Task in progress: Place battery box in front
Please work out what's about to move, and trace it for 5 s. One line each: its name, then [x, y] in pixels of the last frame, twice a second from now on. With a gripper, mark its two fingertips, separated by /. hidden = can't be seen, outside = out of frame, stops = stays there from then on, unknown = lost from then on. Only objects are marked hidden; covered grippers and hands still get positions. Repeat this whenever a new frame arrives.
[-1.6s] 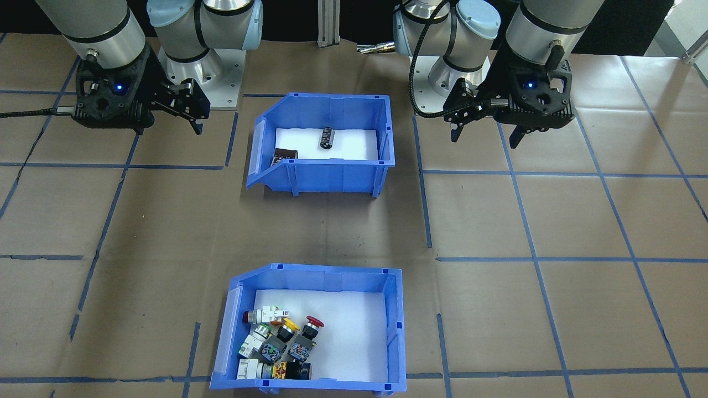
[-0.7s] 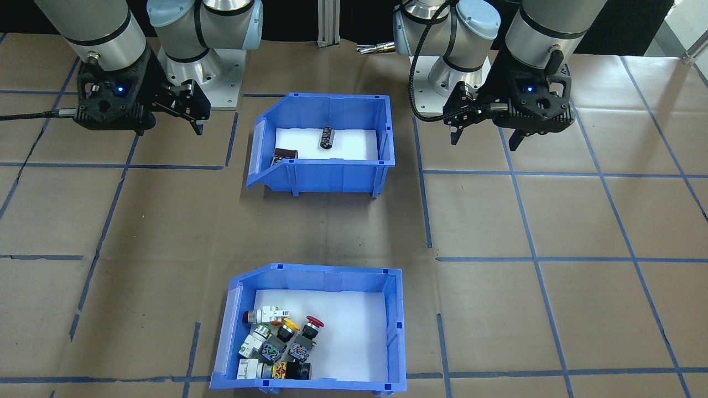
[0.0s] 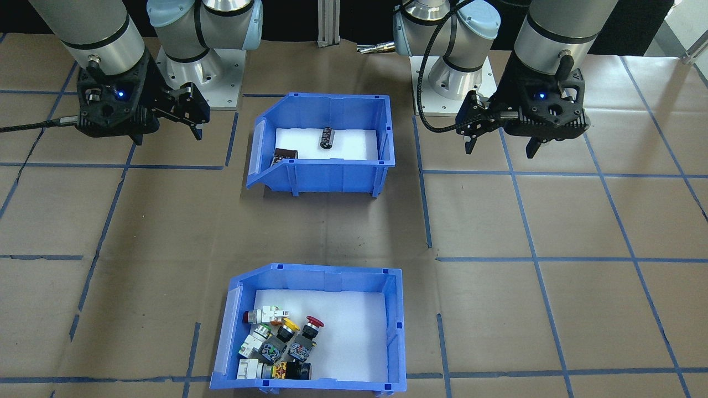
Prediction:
blue bin with push buttons: [311, 328] [311, 328] [311, 328] [311, 328] [311, 328] [311, 328] [311, 328] [311, 330] [288, 330] [206, 322] [124, 315]
left gripper: [138, 144]/[199, 139] [162, 186]/[214, 172] [185, 228]/[229, 205] [214, 266]/[248, 236] [274, 280]/[294, 253] [334, 293]/[340, 270] [337, 301]/[340, 277] [332, 303]/[335, 285] [304, 295]/[305, 288] [208, 282]/[211, 276] [112, 270]/[116, 264]
right gripper: [468, 154]/[529, 157] [466, 154]/[526, 153] [465, 154]/[523, 149] [460, 152]/[514, 143] [431, 130]/[471, 120] [403, 108]/[428, 97] [383, 102]/[398, 91] [369, 106]/[377, 93] [359, 114]/[364, 102] [349, 115]/[352, 106] [338, 116]/[341, 111]

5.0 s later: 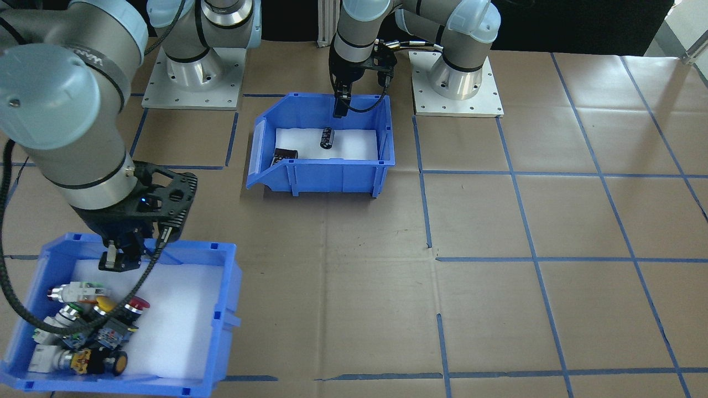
blue bin with batteries: [323, 145] [326, 149] [329, 154] [343, 184] [361, 224] [361, 258] [336, 282] [312, 306] [306, 317] [314, 317] [316, 317]
blue bin with push buttons: [124, 315] [114, 274] [104, 234] [101, 219] [102, 215] [102, 212] [100, 211] [98, 210] [97, 210] [101, 206] [128, 181]
left gripper: [112, 270]/[116, 264] [109, 229]/[114, 224] [107, 188]/[111, 183] [107, 173]/[111, 169] [108, 169]/[112, 165] [108, 167]/[113, 162] [108, 166]/[113, 162] [107, 165]/[113, 162] [107, 165]/[113, 161] [111, 162]/[116, 158] [136, 139]/[140, 136]
right gripper: [338, 116]/[341, 111] [338, 118]/[340, 112] [337, 119]/[339, 114] [348, 146]/[350, 141] [364, 182]/[367, 177] [366, 215]/[368, 209] [347, 242]/[349, 235] [328, 268]/[330, 262] [323, 281]/[325, 273] [329, 282]/[332, 272] [331, 281]/[340, 262]

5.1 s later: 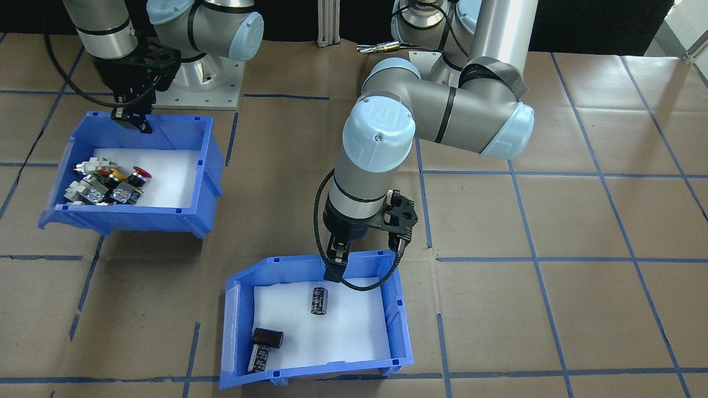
blue bin with push buttons: [136, 174] [163, 167] [189, 161] [219, 159] [254, 165] [277, 170] [285, 173] [293, 176] stops
left gripper: [143, 133]/[147, 129] [170, 127]/[175, 124] [198, 121]/[202, 118] [228, 121]/[232, 117] [262, 127]/[265, 123] [284, 133]/[285, 127] [289, 138]/[290, 129] [294, 144]/[295, 132] [259, 146]/[274, 132] [192, 146]/[232, 132] [126, 146]/[190, 132]
right gripper: [332, 281]/[342, 259] [384, 236]/[415, 223] [436, 191]/[487, 187] [464, 158]/[525, 161] [459, 143]/[517, 146] [456, 136]/[512, 139] [456, 138]/[511, 141] [456, 140]/[510, 143] [455, 141]/[509, 145] stops

